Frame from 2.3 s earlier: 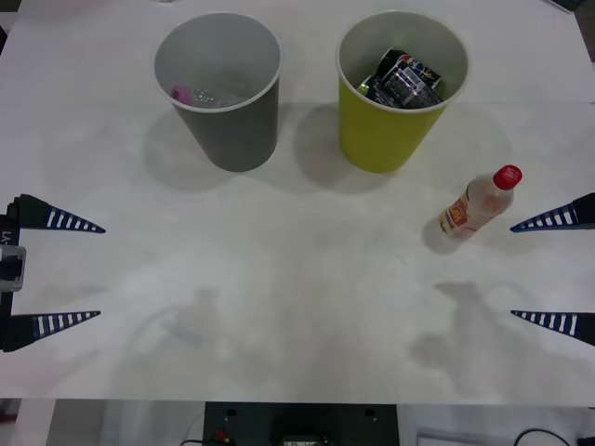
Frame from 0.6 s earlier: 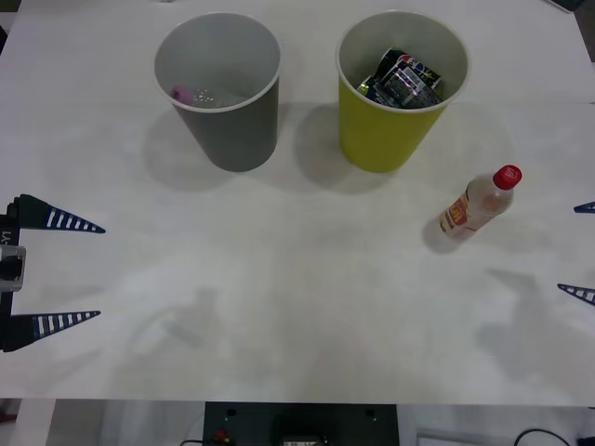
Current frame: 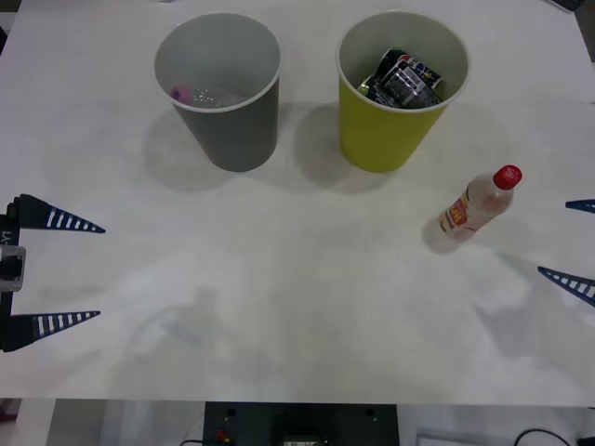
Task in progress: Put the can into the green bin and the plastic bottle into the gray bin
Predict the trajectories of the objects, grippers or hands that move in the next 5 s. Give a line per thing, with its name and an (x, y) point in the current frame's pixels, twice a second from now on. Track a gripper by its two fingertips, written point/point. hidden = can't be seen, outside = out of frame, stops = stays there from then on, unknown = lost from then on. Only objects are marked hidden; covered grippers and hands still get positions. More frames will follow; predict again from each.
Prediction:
red-capped plastic bottle: (478, 205) (478, 205) (478, 205) (478, 205) (478, 205) (476, 205) (472, 204) (474, 202) (482, 197) (479, 177) (465, 138)
robot's right gripper: (547, 268)/(572, 208) (520, 250)/(552, 202) (490, 239)/(525, 202) (458, 236)/(495, 203) (437, 224)/(476, 193) (433, 214)/(466, 188) (445, 205)/(455, 197) (452, 210)/(460, 201) (463, 212)/(471, 201) (468, 200)/(475, 189) (464, 177)/(472, 164)

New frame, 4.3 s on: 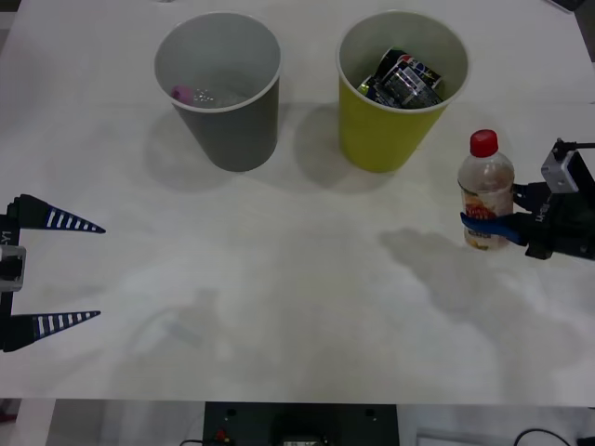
red-capped plastic bottle: (486, 195) (472, 156) (457, 118) (440, 78) (379, 27) (315, 5) (252, 7) (219, 19) (221, 54) (221, 58) (221, 61)
robot's right gripper: (466, 207)/(473, 195) (470, 189)/(477, 177) (452, 157)/(460, 145) (418, 98)/(428, 85) (361, 41)/(370, 29) (295, 4)/outside (221, 5)/outside (190, 8)/outside (175, 28)/outside (203, 23)/outside (263, 16)/outside

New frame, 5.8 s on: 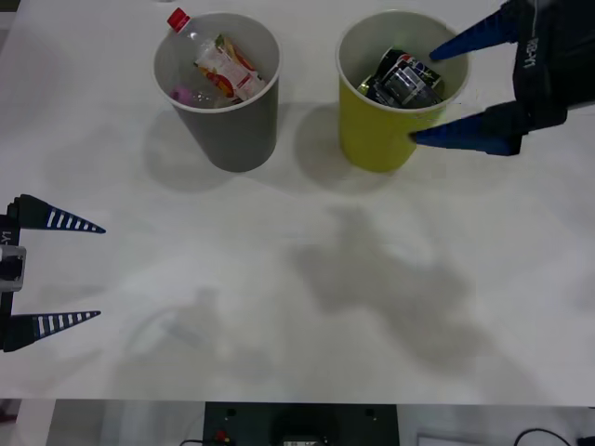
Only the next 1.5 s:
robot's right gripper: (417, 129)/(435, 57) (496, 222)/(497, 141) (541, 273)/(536, 190) (553, 289)/(544, 207)

